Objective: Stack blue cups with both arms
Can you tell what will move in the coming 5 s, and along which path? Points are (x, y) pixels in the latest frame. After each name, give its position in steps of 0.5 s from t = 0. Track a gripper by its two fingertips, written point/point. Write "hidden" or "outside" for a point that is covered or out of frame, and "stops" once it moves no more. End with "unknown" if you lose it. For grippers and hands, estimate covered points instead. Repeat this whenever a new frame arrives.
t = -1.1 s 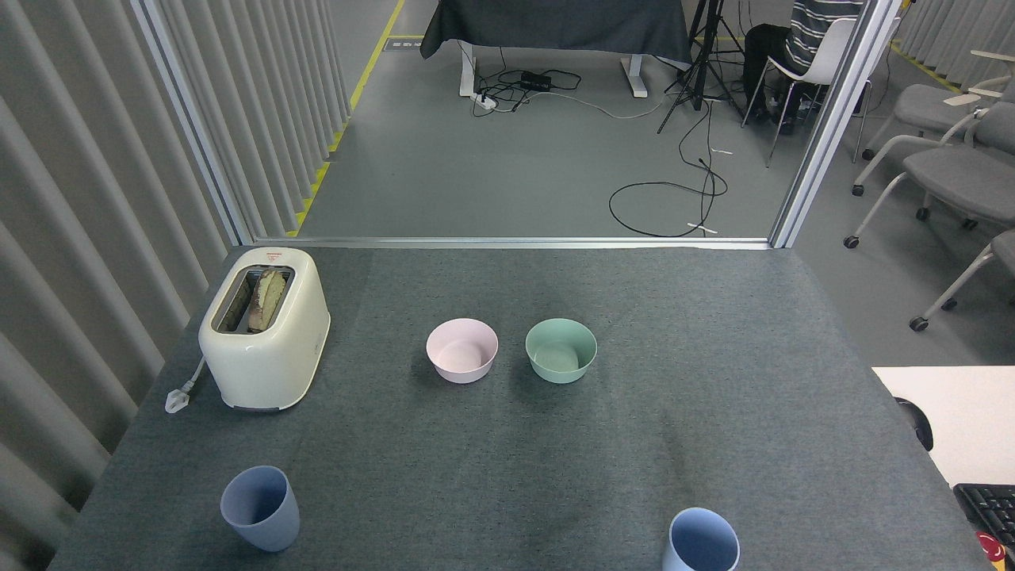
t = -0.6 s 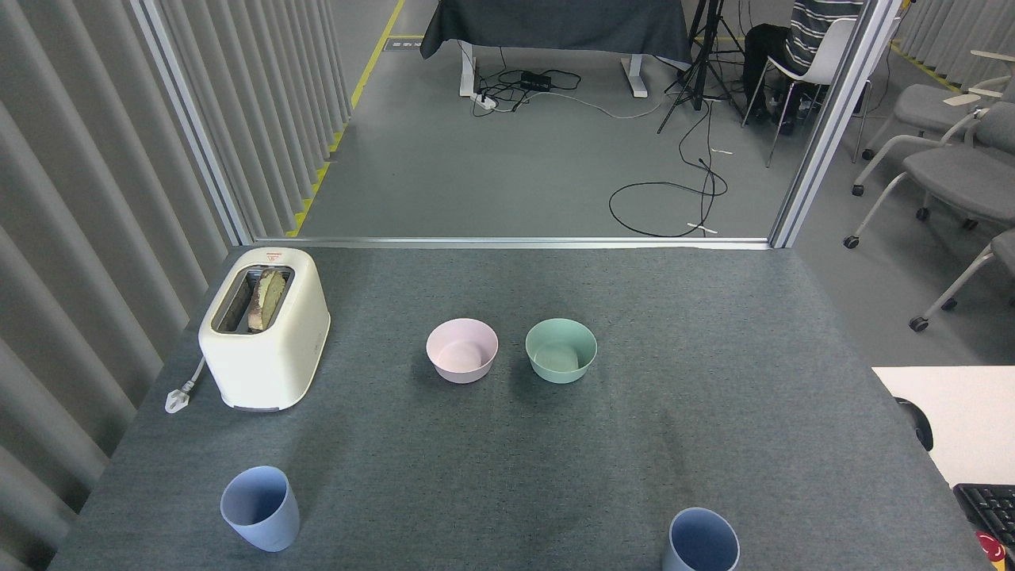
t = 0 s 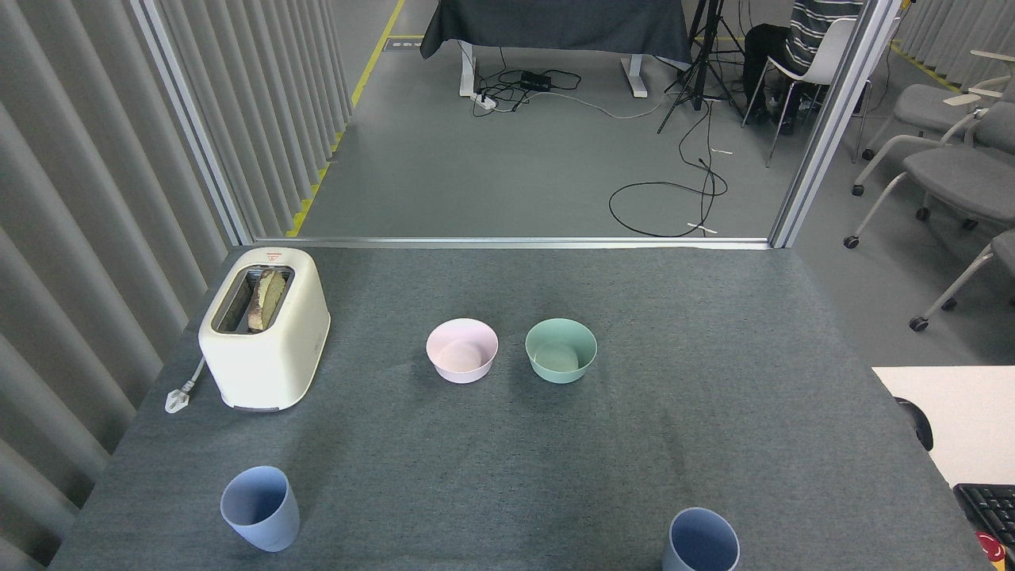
blue cup: (260, 508) (260, 508) (260, 508) (260, 508) (258, 505) (293, 500) (414, 503) (464, 510) stops
robot's left gripper: outside outside (222, 560)/(294, 553) (234, 536)/(303, 530) (238, 517)/(306, 511) (262, 487)/(309, 486) (432, 499)/(473, 517) (459, 507)/(502, 528) (446, 517)/(506, 546) (421, 561)/outside outside

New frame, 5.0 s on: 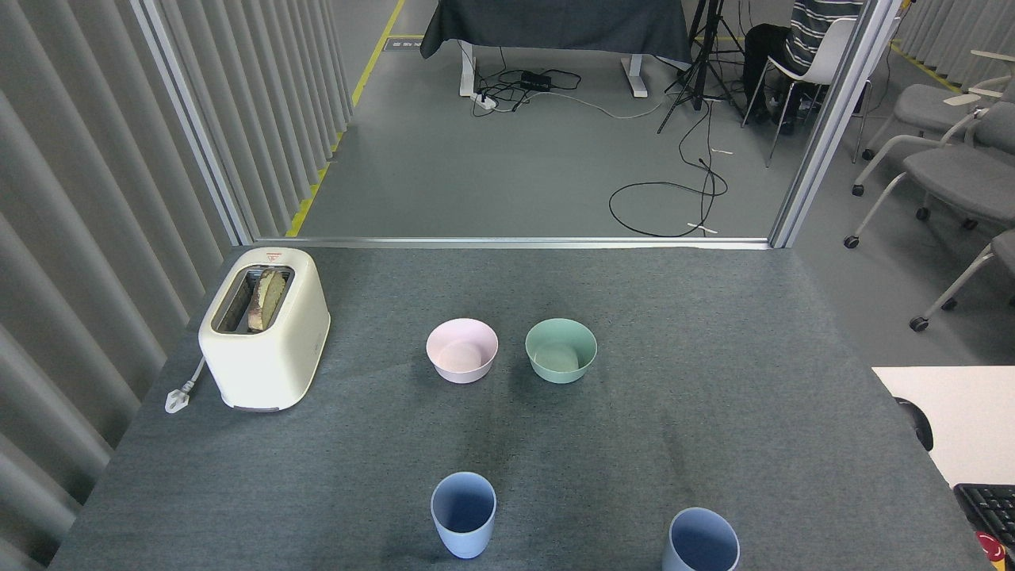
blue cup: (699, 547) (699, 547) (699, 547) (687, 530) (616, 459) (488, 430) (460, 452) (455, 466) (457, 474) (461, 490) (462, 493)
robot's right gripper: outside (726, 569)/outside (719, 539)/(657, 563) (688, 530)/(655, 543) (607, 419)/(576, 434) (485, 412)/(453, 436) (457, 437)/(424, 463) (458, 446)/(424, 472) (473, 452)/(418, 495) (479, 436)/(417, 481) (578, 417)/(513, 449)

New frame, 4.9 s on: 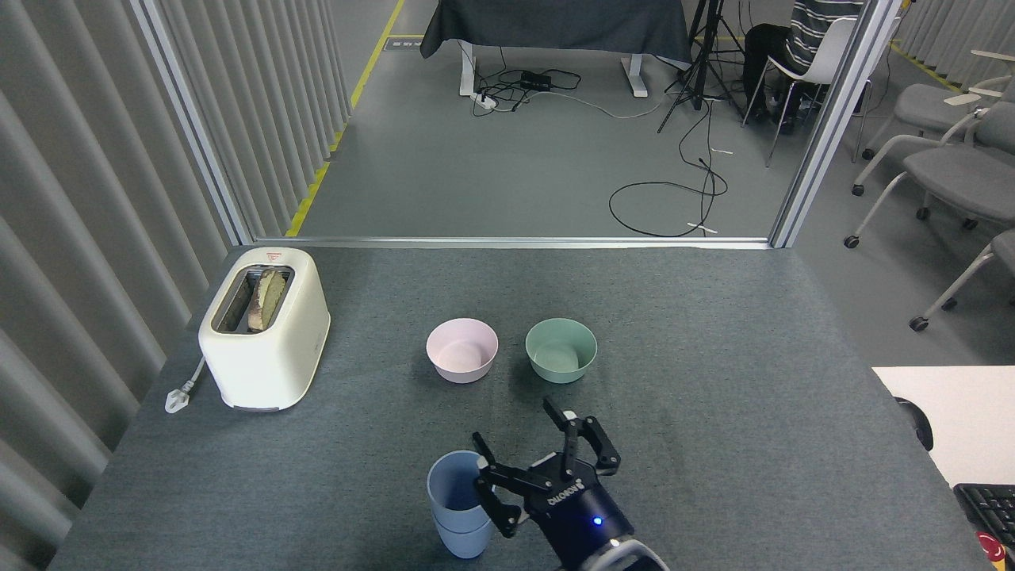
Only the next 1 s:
robot's right gripper: (542, 399)/(476, 434) (715, 535)/(645, 554) (724, 565)/outside

